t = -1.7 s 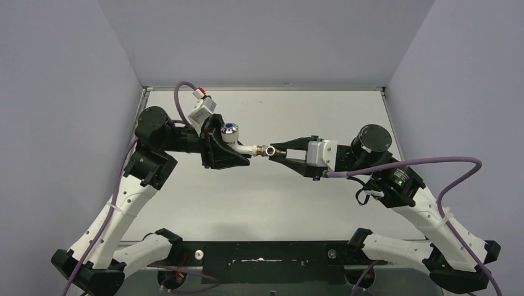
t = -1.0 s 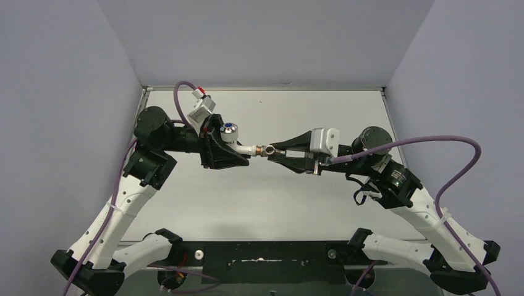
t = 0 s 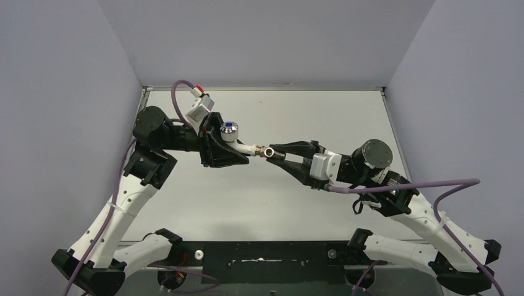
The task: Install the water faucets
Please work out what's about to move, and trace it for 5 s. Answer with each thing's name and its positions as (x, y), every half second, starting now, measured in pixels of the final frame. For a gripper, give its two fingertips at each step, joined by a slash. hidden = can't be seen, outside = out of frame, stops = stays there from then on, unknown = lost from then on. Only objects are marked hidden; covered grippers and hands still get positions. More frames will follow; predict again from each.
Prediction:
robot's left gripper: (251, 155)/(250, 159) (251, 154)/(250, 159) (252, 154)/(251, 158) (252, 154)/(251, 158) (252, 152)/(252, 156) (252, 152)/(252, 156) (252, 151)/(252, 156) (251, 151)/(251, 155) (251, 145)/(251, 149) (250, 149)/(249, 153) (250, 152)/(249, 157)
robot's right gripper: (266, 154)/(267, 147) (266, 154)/(267, 148) (267, 151)/(268, 145) (267, 150)/(268, 145) (267, 148)/(268, 142) (270, 149)/(271, 142) (271, 151)/(272, 144) (271, 150)/(273, 144) (271, 141)/(273, 136) (280, 148)/(281, 143) (271, 148)/(273, 143)

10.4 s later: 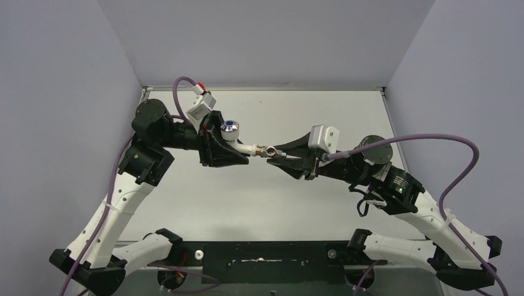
robot's left gripper: (251, 155)/(250, 160) (250, 154)/(249, 159) (249, 151)/(248, 157) (249, 147)/(248, 153) stops

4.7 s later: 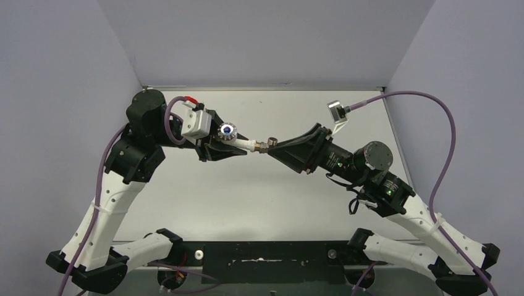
robot's right gripper: (269, 149)/(271, 146) (275, 152)/(278, 145) (303, 150)/(312, 134) (290, 155)/(297, 136) (283, 152)/(288, 137) (277, 150)/(279, 138) (277, 148)/(279, 142) (277, 150)/(278, 143) (276, 146)/(278, 140) (275, 144)/(277, 140) (282, 151)/(287, 138)

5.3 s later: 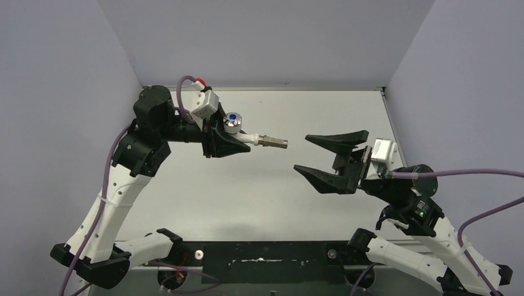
robot's right gripper: (294, 161)/(303, 137) (276, 157)/(281, 137) (274, 158)/(277, 142) (272, 154)/(274, 144) (271, 153)/(273, 146) (270, 148)/(272, 143) (271, 143)/(273, 140) (286, 147)/(293, 133) (295, 151)/(307, 122) (277, 153)/(281, 127) (280, 145)/(283, 129)

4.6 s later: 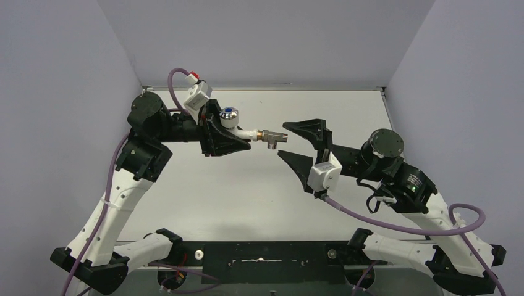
robot's right gripper: (278, 150)/(282, 127) (280, 145)/(283, 130) (279, 140)/(281, 133) (279, 141)/(280, 135) (276, 145)/(277, 139) (273, 145)/(275, 140) (274, 142)/(275, 138) (274, 150)/(278, 140) (286, 159)/(293, 140) (283, 155)/(291, 135) (278, 149)/(282, 132)

